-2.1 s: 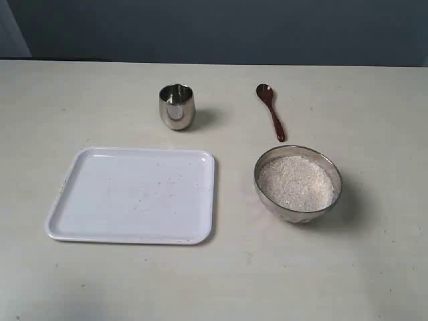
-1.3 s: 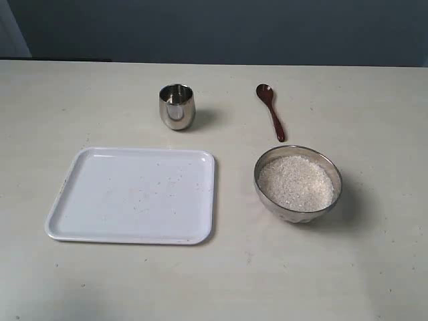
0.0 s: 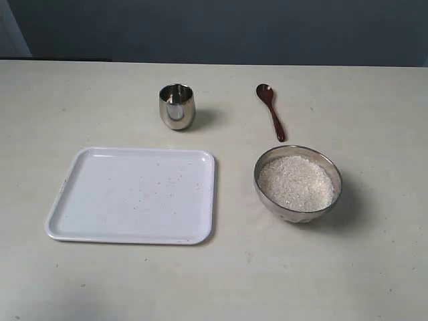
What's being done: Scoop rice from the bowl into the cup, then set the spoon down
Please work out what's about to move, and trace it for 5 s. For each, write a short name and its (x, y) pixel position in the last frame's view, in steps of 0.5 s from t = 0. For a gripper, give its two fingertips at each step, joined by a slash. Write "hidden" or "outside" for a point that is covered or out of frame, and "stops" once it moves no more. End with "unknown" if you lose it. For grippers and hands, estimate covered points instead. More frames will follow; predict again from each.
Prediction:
dark red wooden spoon: (271, 112) (271, 112) (271, 112) (271, 112) (272, 110) (278, 102) (284, 95) (307, 83) (333, 84) (342, 111) (362, 132)
robot's right gripper: outside outside (347, 85)/(347, 85) (298, 77)/(298, 77) (273, 122)/(284, 114) (268, 130)/(284, 120) (287, 125)/(294, 119) (321, 94)/(329, 87) (351, 93)/(361, 84) (353, 134)/(361, 122) (392, 143)/(398, 130)

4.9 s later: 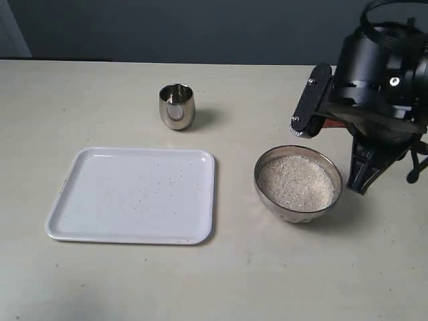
dark red wooden spoon: (362, 132) hidden hidden hidden hidden hidden hidden (320, 204) (318, 196) (321, 189) (327, 184)
robot's right gripper: (390, 146)/(396, 133) (368, 155)/(373, 142) (389, 174)/(391, 160) (382, 178)/(382, 164) (378, 185)/(377, 172) (363, 197)/(364, 184) (345, 210)/(347, 197) (337, 214)/(339, 202) (343, 213)/(348, 201) (345, 202)/(349, 190) (361, 195)/(365, 182)

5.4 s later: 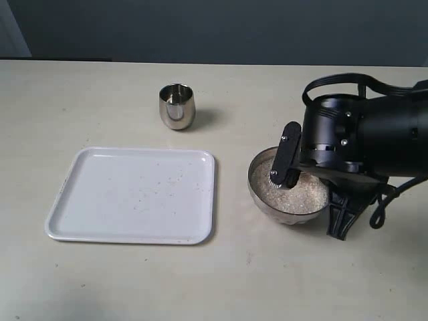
dark red wooden spoon: (332, 181) (329, 180) (327, 179) (295, 158) (255, 132) (235, 113) (220, 97) (210, 90) (205, 92) stops
robot's right gripper: (363, 190)/(367, 177) (367, 182)/(371, 169) (359, 199)/(362, 186) (347, 181)/(351, 170) (290, 143)/(295, 133) (245, 109)/(250, 101) (236, 105)/(240, 97) (231, 106)/(234, 98) (225, 103)/(229, 95) (222, 106)/(226, 98) (221, 104)/(224, 96)

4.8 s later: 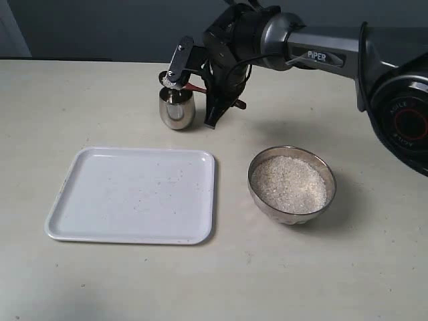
dark red wooden spoon: (202, 90) (204, 89) (205, 89) (205, 87) (208, 87) (211, 91) (209, 84) (206, 79) stops
robot's right gripper: (222, 104)/(225, 96) (225, 102)/(227, 93) (227, 100)/(229, 92) (226, 98)/(228, 89) (230, 97)/(232, 88) (234, 98)/(236, 89) (232, 88)/(235, 79) (229, 99)/(232, 90) (223, 95)/(226, 86) (225, 98)/(227, 89) (225, 92)/(227, 83)

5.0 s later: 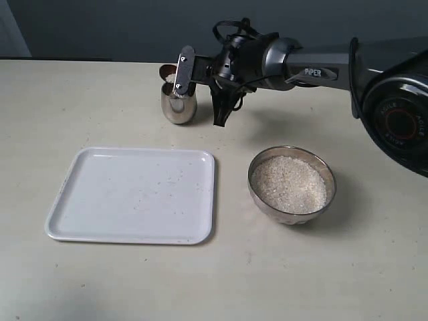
dark red wooden spoon: (203, 80) (203, 74) (204, 71) (204, 67) (201, 67) (205, 69) (208, 68) (207, 67) (209, 65) stops
robot's right gripper: (225, 92)/(227, 83) (226, 86)/(227, 78) (225, 83)/(226, 74) (224, 78)/(225, 69) (220, 77)/(222, 68) (227, 78)/(228, 69) (229, 77)/(231, 68) (230, 72)/(231, 63) (229, 65)/(229, 56) (236, 58)/(235, 49) (235, 67)/(233, 58)

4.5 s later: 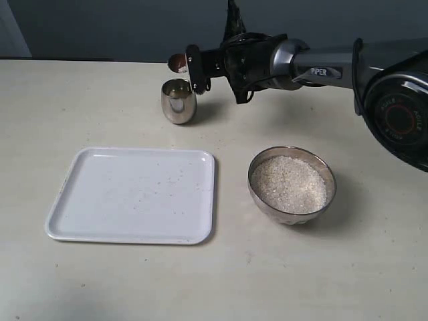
dark red wooden spoon: (212, 62) (211, 64) (210, 65) (208, 65) (207, 60) (205, 58) (208, 62) (209, 66) (184, 73) (159, 110) (137, 178)
robot's right gripper: (236, 59)/(235, 49) (236, 68)/(234, 59) (233, 60)/(231, 51) (231, 59)/(230, 50) (232, 57)/(232, 48) (229, 58)/(229, 49) (230, 59)/(230, 50) (235, 68)/(235, 59) (227, 61)/(230, 51) (186, 144)/(191, 134) (162, 200)/(166, 190)

